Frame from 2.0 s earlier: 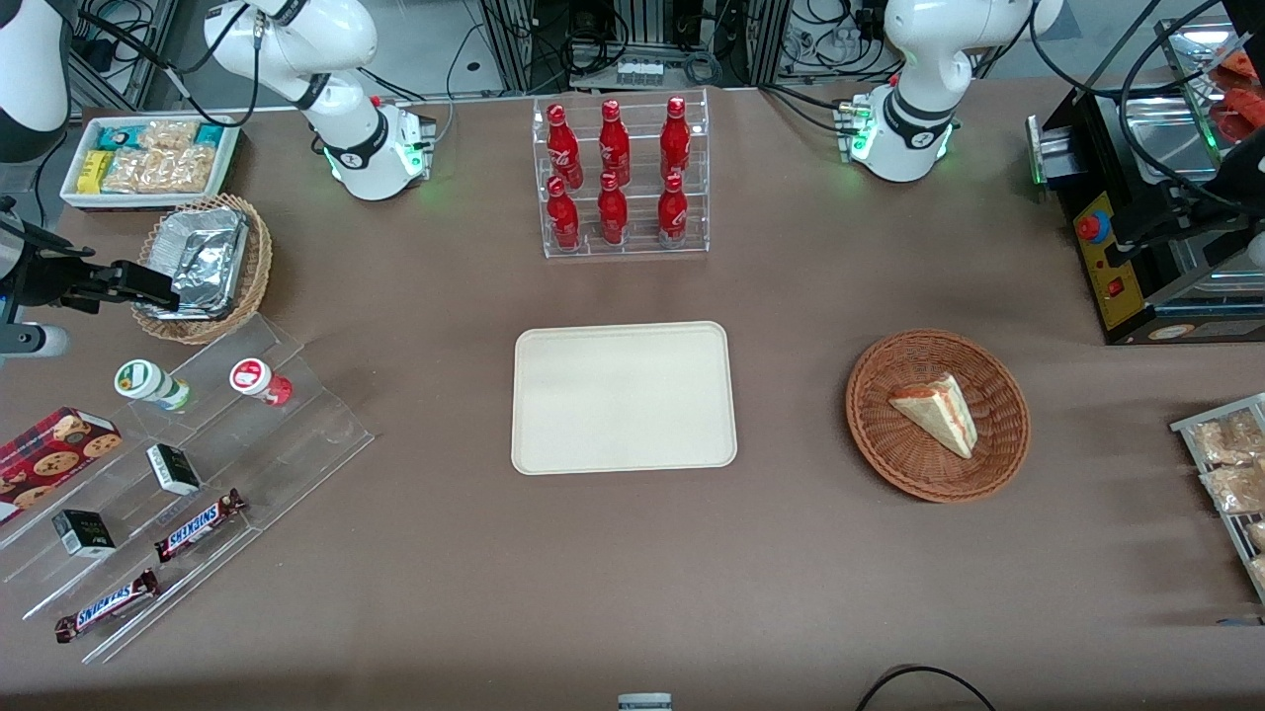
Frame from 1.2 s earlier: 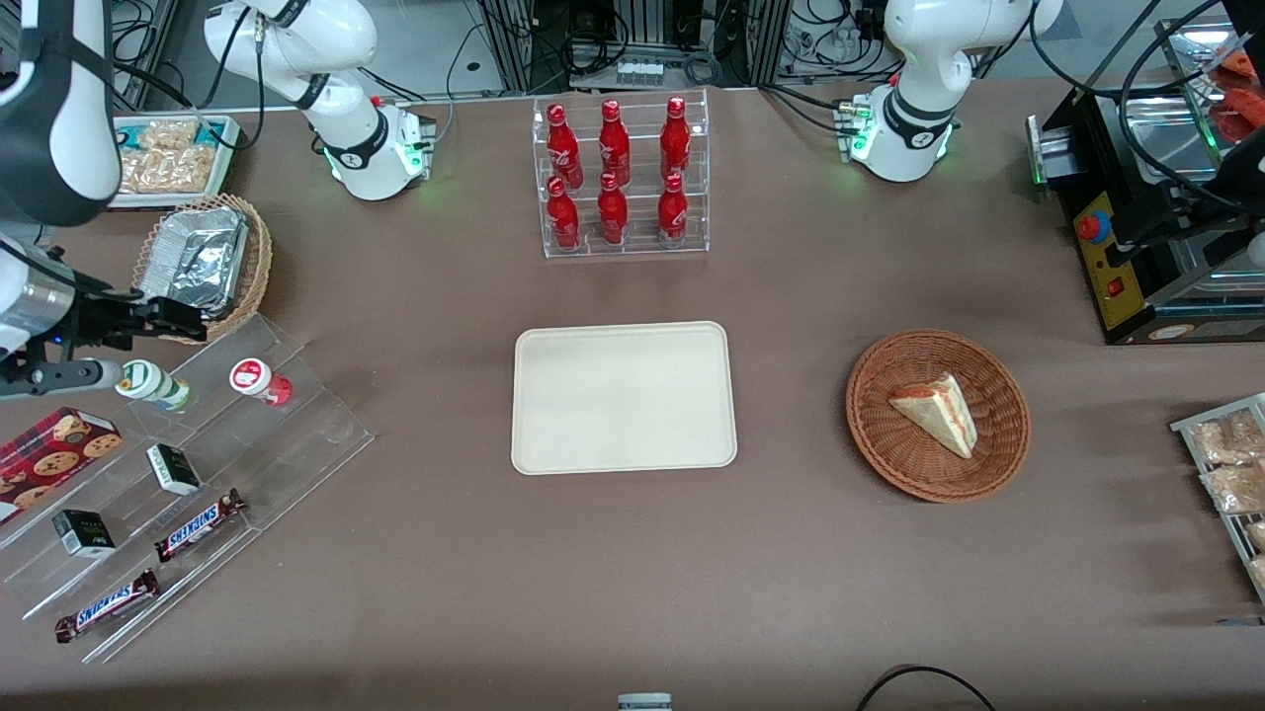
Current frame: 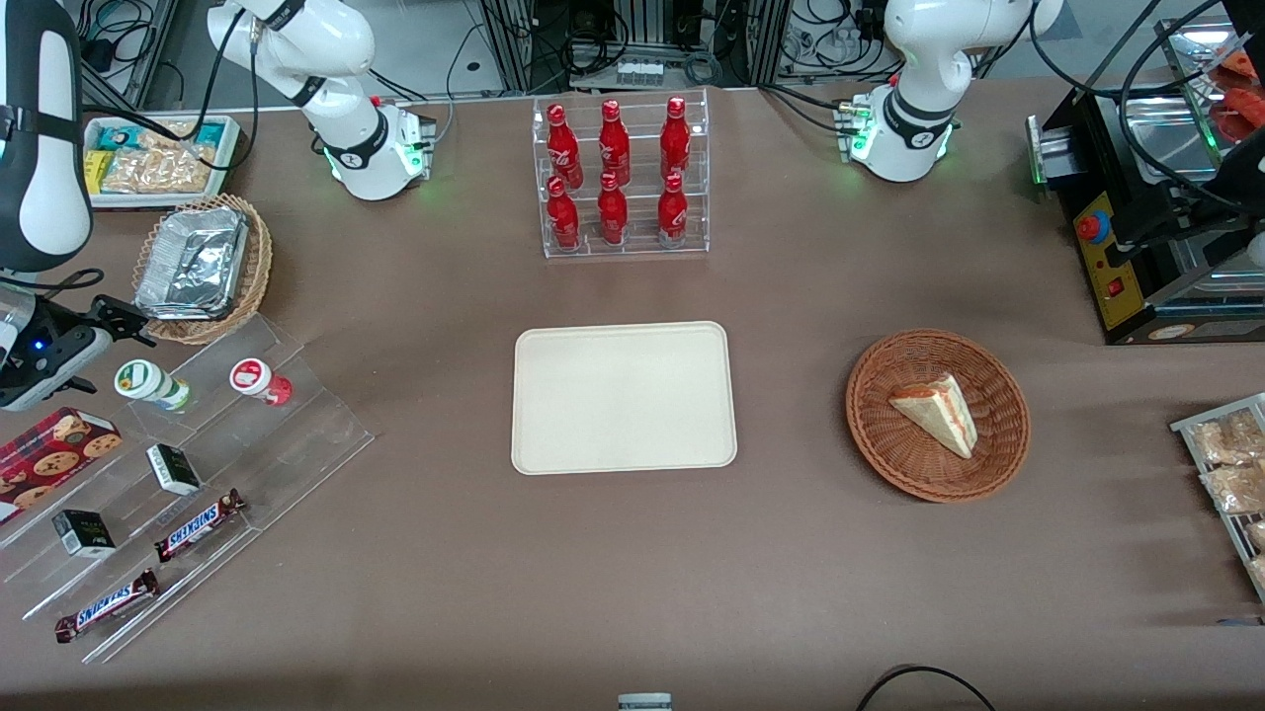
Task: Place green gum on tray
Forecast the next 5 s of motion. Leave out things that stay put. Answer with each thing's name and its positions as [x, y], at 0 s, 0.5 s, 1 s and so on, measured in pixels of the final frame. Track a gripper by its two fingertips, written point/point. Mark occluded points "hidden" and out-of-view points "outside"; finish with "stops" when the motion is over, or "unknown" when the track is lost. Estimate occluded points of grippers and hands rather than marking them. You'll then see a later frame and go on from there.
green gum bottle: [152, 383] [152, 383] [152, 383] [152, 383] [165, 388] [203, 390] [249, 387] hidden hidden hidden hidden
gripper: [96, 387]/[150, 345] [96, 394]/[149, 353] [111, 399]/[162, 359] [129, 393]/[161, 368] [134, 396]/[167, 371] [175, 398]/[210, 375] [268, 387]/[305, 369] [374, 361]/[412, 350] [476, 364]/[513, 359] [558, 366]/[593, 366] [601, 381]/[635, 382]

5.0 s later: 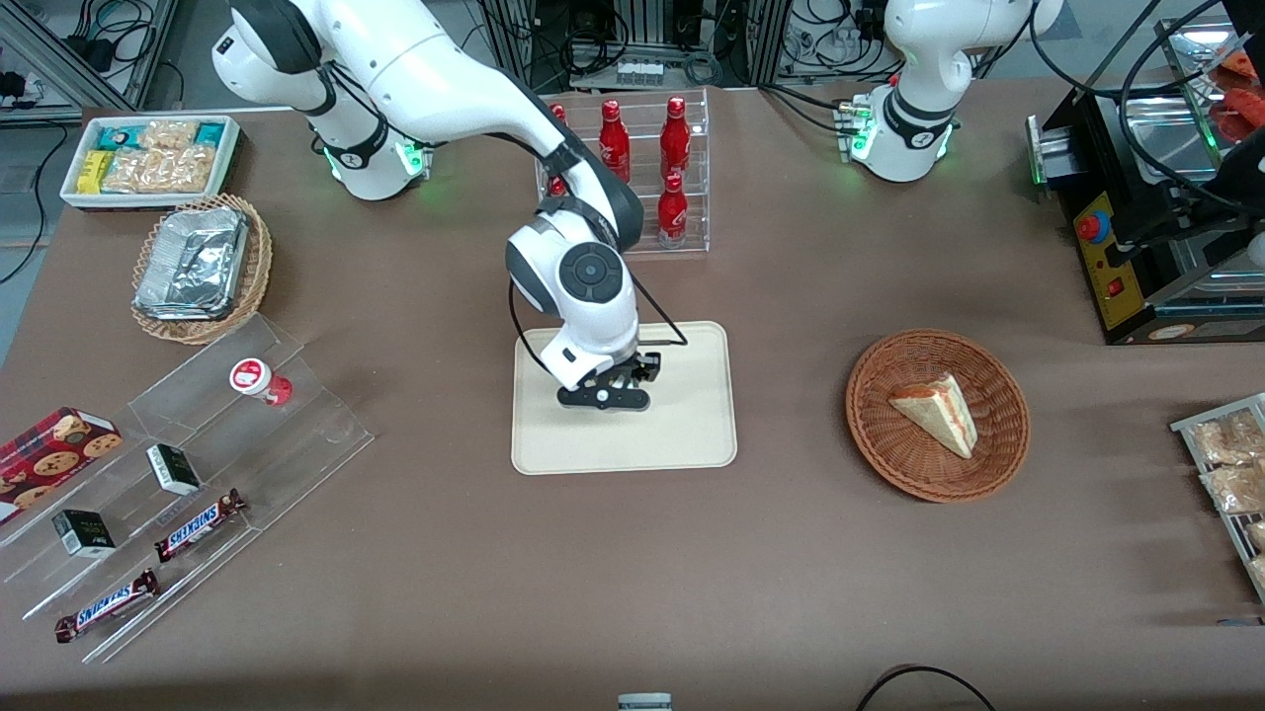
gripper: [602, 382]/[635, 383] [601, 387]/[633, 389] [599, 390]/[631, 393] [590, 390]/[642, 394] [591, 394]/[643, 394] [567, 388]/[622, 384] [509, 387]/[569, 380] [423, 398]/[486, 388] [303, 417]/[367, 413] [251, 400]/[315, 396] [166, 367]/[236, 359]

